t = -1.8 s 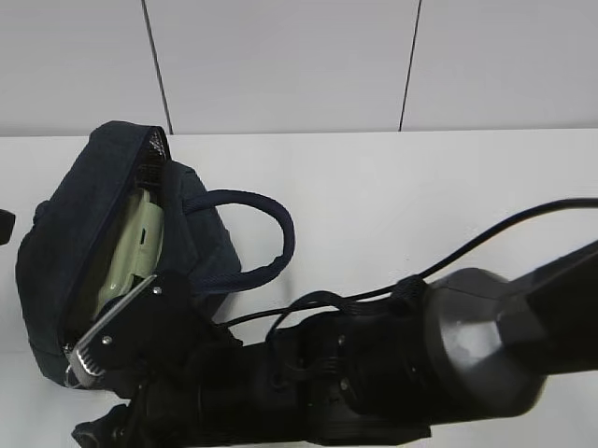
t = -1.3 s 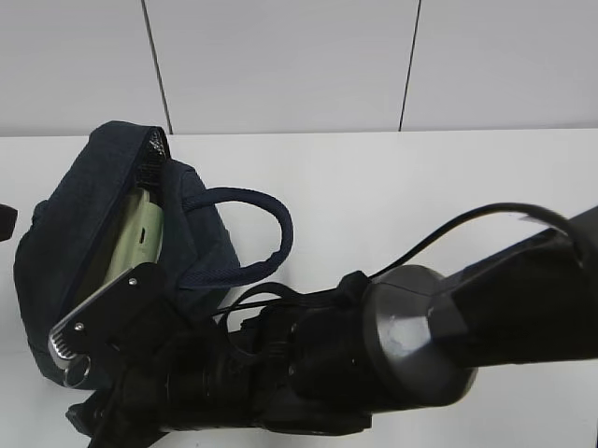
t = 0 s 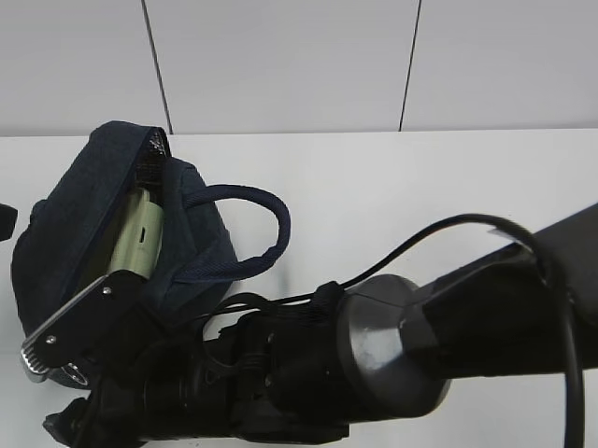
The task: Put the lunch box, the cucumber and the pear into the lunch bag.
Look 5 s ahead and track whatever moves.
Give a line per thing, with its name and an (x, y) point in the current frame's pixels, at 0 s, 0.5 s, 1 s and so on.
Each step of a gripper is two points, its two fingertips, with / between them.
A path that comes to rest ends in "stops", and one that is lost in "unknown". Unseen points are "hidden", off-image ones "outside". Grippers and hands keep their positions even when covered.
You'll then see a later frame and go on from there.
robot's right gripper: (45, 434)/(83, 390) (54, 424)/(81, 391) (57, 412)/(79, 385) (68, 410)/(89, 385) (64, 397)/(80, 379) (72, 397)/(87, 379) (83, 388)/(83, 388) (96, 390)/(96, 390) (106, 382)/(106, 382) (70, 427)/(70, 427) (65, 366)/(65, 366)

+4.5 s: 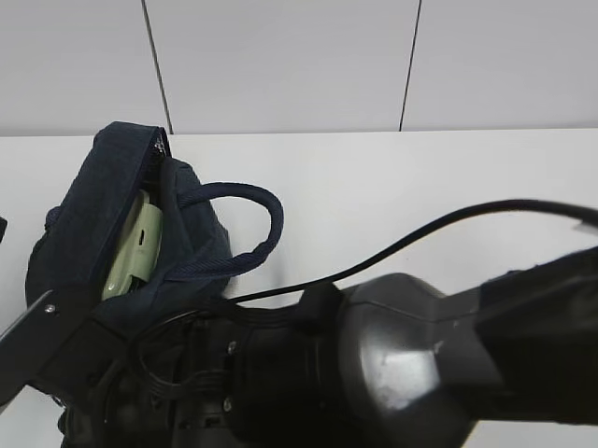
robot's left gripper: outside outside outside outside/(3, 274) (25, 265)/(42, 278) (45, 273)/(46, 274) (45, 272)/(46, 274) (45, 273)/(46, 274) (45, 276)/(46, 276) (45, 275)/(46, 276) (47, 265)/(48, 265)
robot's right gripper: (69, 428)/(69, 428) (66, 370)/(66, 370) (58, 277)/(58, 277) (52, 235)/(52, 235) (51, 235)/(51, 235) (59, 230)/(59, 230) (62, 168)/(62, 168) (129, 121)/(129, 121) (163, 102)/(163, 102) (199, 106)/(199, 106) (225, 107)/(225, 107)

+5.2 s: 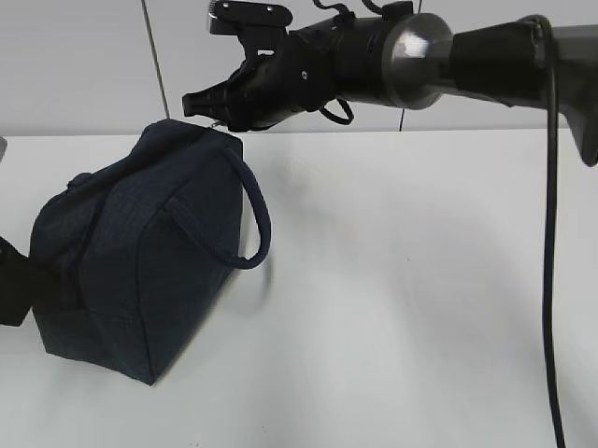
dark blue lunch bag: (137, 252) (139, 262) (135, 266) (127, 262) stops
robot's left gripper: (48, 262)/(49, 262) (47, 265)/(48, 266) (44, 268)/(51, 272) (31, 259)/(55, 276) outside outside outside stops
robot's right gripper: (231, 116)/(231, 116) (231, 156)/(231, 156) (228, 163)/(235, 162) (216, 136)/(253, 129) (250, 118)/(286, 106) (360, 132)/(400, 117) (565, 264)/outside outside outside stops

